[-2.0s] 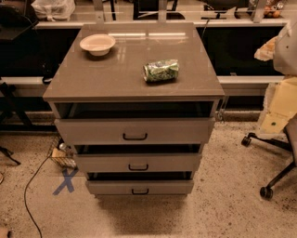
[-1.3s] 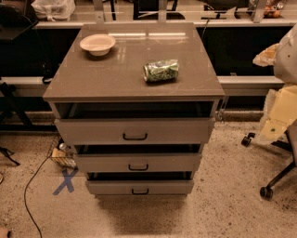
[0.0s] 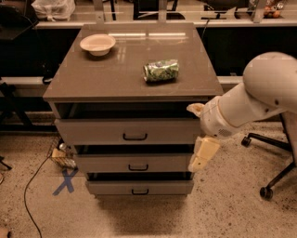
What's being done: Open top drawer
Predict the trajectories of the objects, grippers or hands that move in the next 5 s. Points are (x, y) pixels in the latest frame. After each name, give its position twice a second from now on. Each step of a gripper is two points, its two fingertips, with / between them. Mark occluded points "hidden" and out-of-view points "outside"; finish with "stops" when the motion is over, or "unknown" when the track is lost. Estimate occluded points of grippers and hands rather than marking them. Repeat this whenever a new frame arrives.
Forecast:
grey top drawer: (135, 124) (135, 124) (135, 124) (135, 124) (135, 124) (135, 124) (135, 124) (134, 128) (134, 132) stops
robot gripper: (187, 108)/(192, 170) (182, 110)/(187, 167) (178, 111)/(182, 165) (174, 112)/(177, 161) (169, 110)/(171, 158) (169, 111)/(168, 154) (168, 117)/(167, 147) (169, 124)/(170, 142) (170, 130)/(172, 145) (170, 130)/(172, 144) (171, 126)/(173, 149)

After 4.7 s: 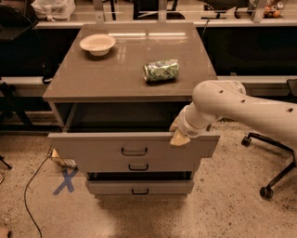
grey top drawer: (134, 131) (134, 131) (134, 131) (134, 131) (134, 131) (134, 131) (134, 132) (133, 136) (133, 137) stops
robot gripper: (170, 130)/(172, 144) (172, 123)/(174, 151) (174, 117)/(176, 159) (174, 114)/(176, 164) (168, 119)/(172, 164) (162, 124)/(169, 164) (164, 130)/(169, 158) (168, 138)/(172, 155) (168, 142)/(173, 158) (169, 142)/(173, 159) (171, 145)/(174, 161)

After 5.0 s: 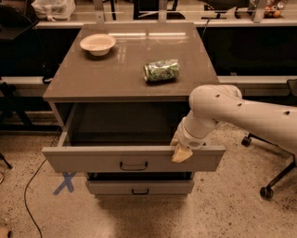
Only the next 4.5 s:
grey top drawer: (133, 139) (133, 139) (133, 140) (133, 140) (133, 141) (133, 141) (133, 141) (133, 142) (133, 147) (133, 150)
robot gripper: (171, 145)/(174, 161) (171, 146)/(174, 162) (172, 147)/(175, 163) (173, 147)/(178, 168) (174, 147)/(180, 172) (174, 135)/(182, 185) (174, 139)/(181, 187) (176, 146)/(182, 189) (181, 149)/(188, 197) (185, 152)/(192, 202)

